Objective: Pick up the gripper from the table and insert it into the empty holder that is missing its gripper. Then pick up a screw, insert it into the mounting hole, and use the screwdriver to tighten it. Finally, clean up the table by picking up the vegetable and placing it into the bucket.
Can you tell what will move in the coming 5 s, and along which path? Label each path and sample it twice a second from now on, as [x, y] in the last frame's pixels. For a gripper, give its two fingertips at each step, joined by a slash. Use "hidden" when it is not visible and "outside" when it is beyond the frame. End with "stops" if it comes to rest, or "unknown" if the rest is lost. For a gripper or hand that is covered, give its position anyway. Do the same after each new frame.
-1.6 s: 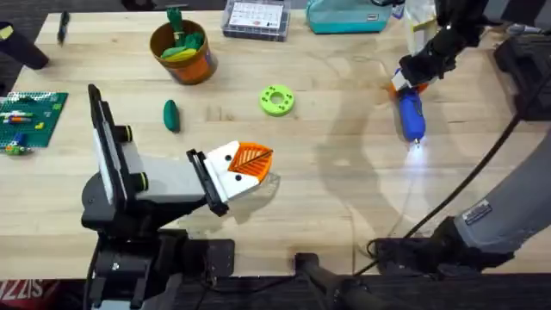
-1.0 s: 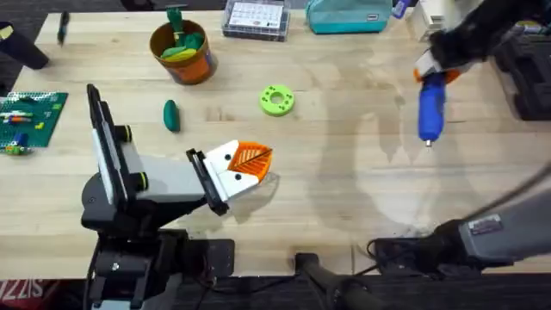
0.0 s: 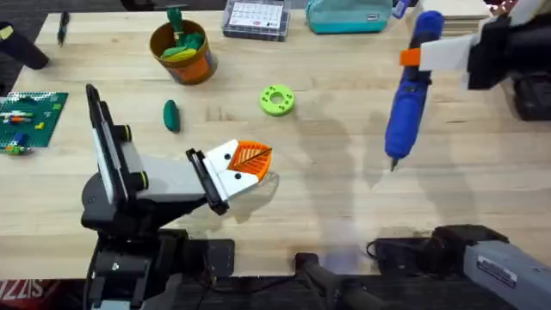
blue electric screwdriver: [413, 88] [355, 80] [297, 73] [238, 65] [216, 69] [197, 73] [191, 77] [193, 81] [194, 83] [187, 60] [218, 37]
right gripper: [400, 58]/[409, 62] [338, 46]/[355, 41] [275, 35]/[302, 21] [212, 23]/[248, 0] [189, 56]/[225, 5] [168, 74]/[201, 11] [161, 81]/[191, 18] [163, 85]/[192, 24] [166, 87]/[193, 28] [154, 61]/[191, 9] [179, 20]/[213, 0]

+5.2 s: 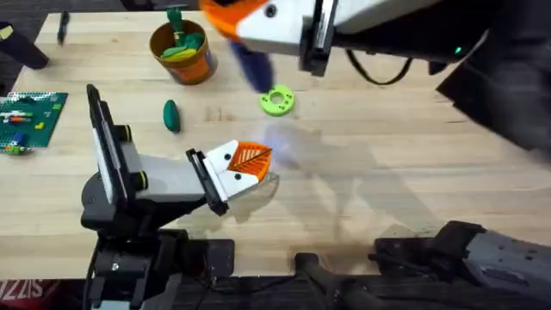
blue electric screwdriver: [241, 30] [319, 13] [331, 48] hidden [337, 62] stops
left gripper: [271, 148]/[272, 151] [271, 147]/[271, 150] [271, 147]/[271, 150] [271, 147]/[271, 150] [261, 134]/[277, 160] [214, 125]/[252, 142] [162, 129]/[213, 123] [156, 117]/[202, 111] [153, 113]/[194, 106] [157, 114]/[191, 106] [167, 113]/[181, 111]
right gripper: [201, 2]/[228, 0] [315, 23]/[313, 6] [321, 58]/[320, 40] [321, 82]/[319, 40] [318, 82]/[311, 25] [332, 88]/[330, 54] [352, 96]/[362, 89] [368, 93]/[378, 91] [375, 92]/[384, 92] stops

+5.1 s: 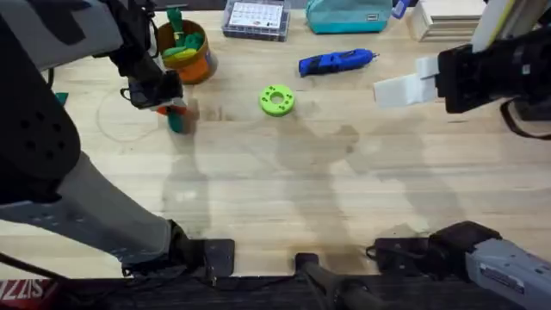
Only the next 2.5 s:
dark green toy cucumber: [175, 117] [191, 114] [171, 15] [172, 30] [173, 41] [174, 46]
left gripper: [170, 113]/[179, 112] [185, 109]/[195, 108] [164, 7]/[176, 6] [166, 21]/[179, 21] [162, 35]/[183, 34] [151, 46]/[190, 44]

